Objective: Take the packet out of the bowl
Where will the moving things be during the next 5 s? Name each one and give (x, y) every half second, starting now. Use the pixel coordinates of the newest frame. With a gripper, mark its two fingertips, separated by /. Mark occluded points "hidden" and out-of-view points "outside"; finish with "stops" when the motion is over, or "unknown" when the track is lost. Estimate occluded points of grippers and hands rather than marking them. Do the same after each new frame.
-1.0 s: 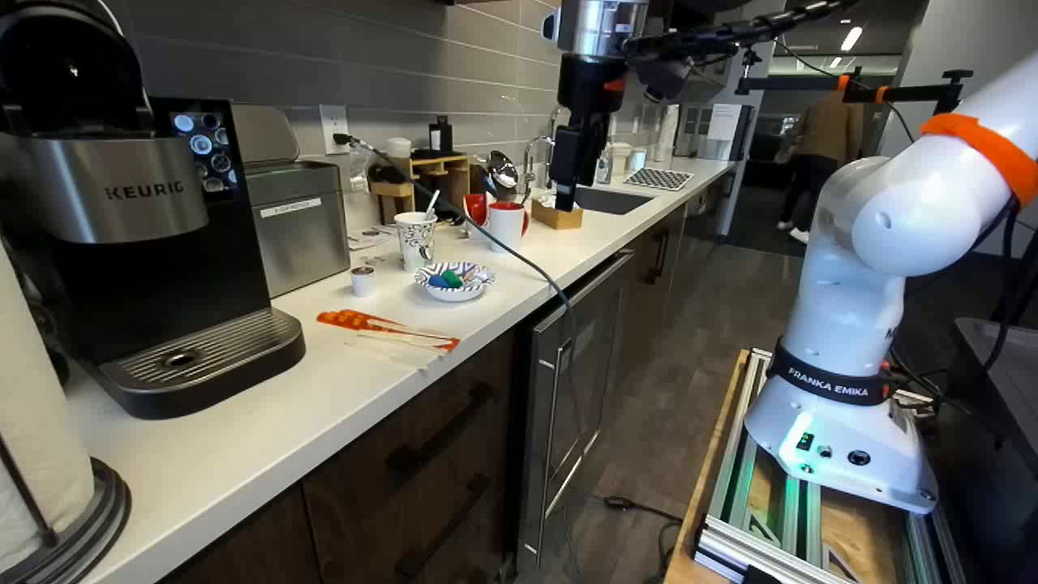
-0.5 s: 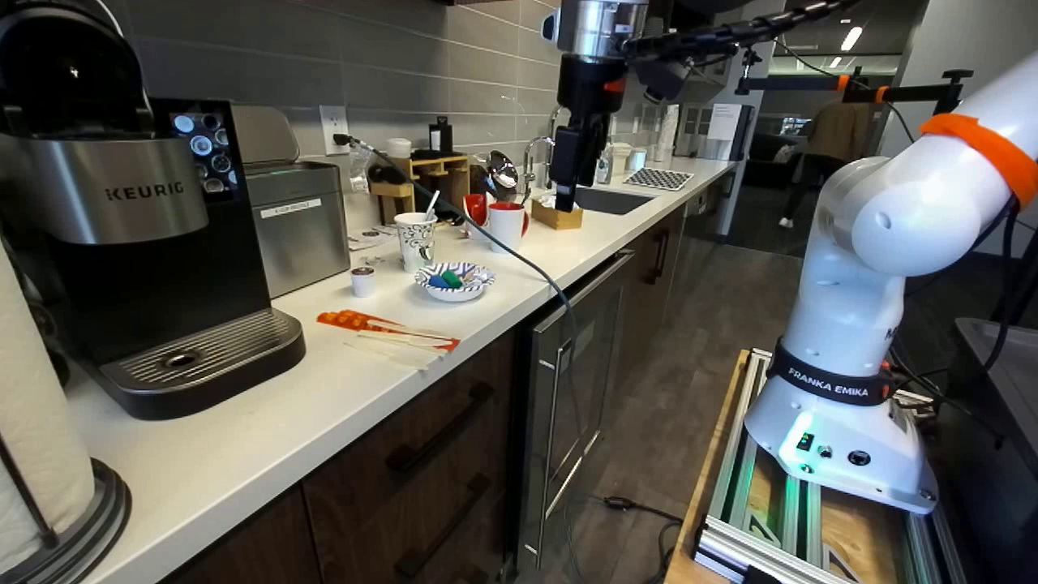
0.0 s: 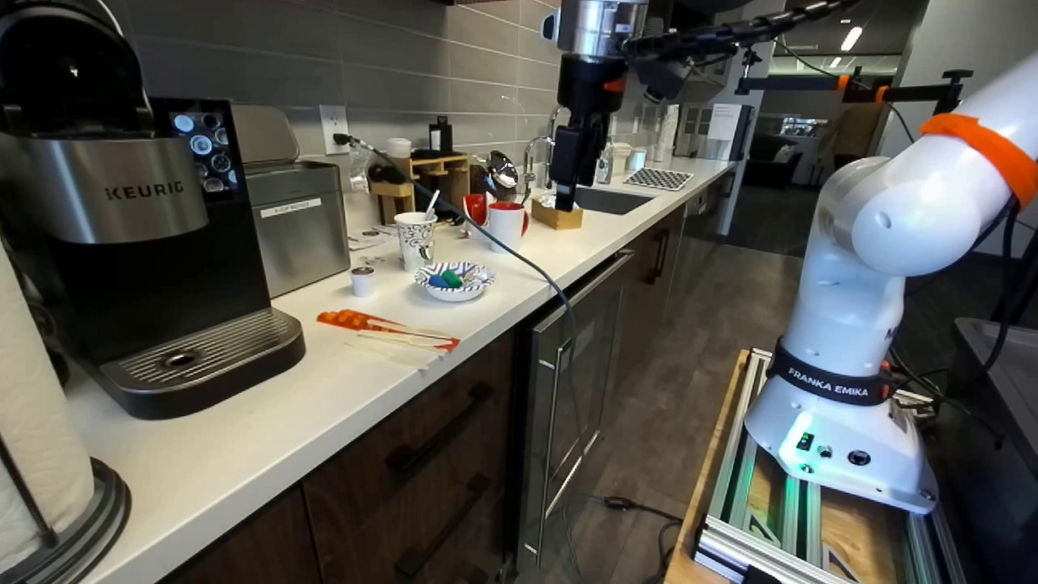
silver packet: (457, 274) (457, 274) (457, 274) (457, 274) (457, 274) (457, 274) (458, 274) (461, 275) (459, 270) (452, 260) (445, 249)
gripper: (583, 186)/(564, 210) (579, 186)/(560, 210) (535, 198)/(514, 220) (519, 203)/(500, 224) (512, 219)/(493, 238) (488, 239)/(468, 257) (487, 250)/(468, 268) (482, 264)/(472, 274) (476, 270)/(476, 270) (470, 243)/(470, 243) (460, 212)/(460, 212)

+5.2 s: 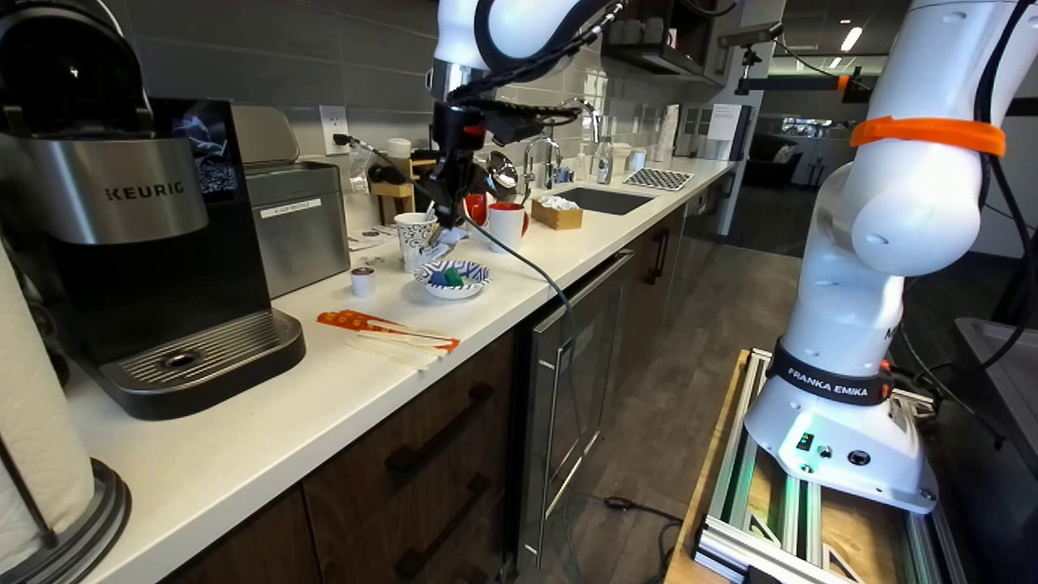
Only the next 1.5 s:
silver packet: (443, 245) (408, 276) (402, 297) (402, 297)
gripper: (448, 225)/(448, 225) (414, 258)/(414, 258) (408, 262)/(398, 266) (437, 244)/(407, 254)

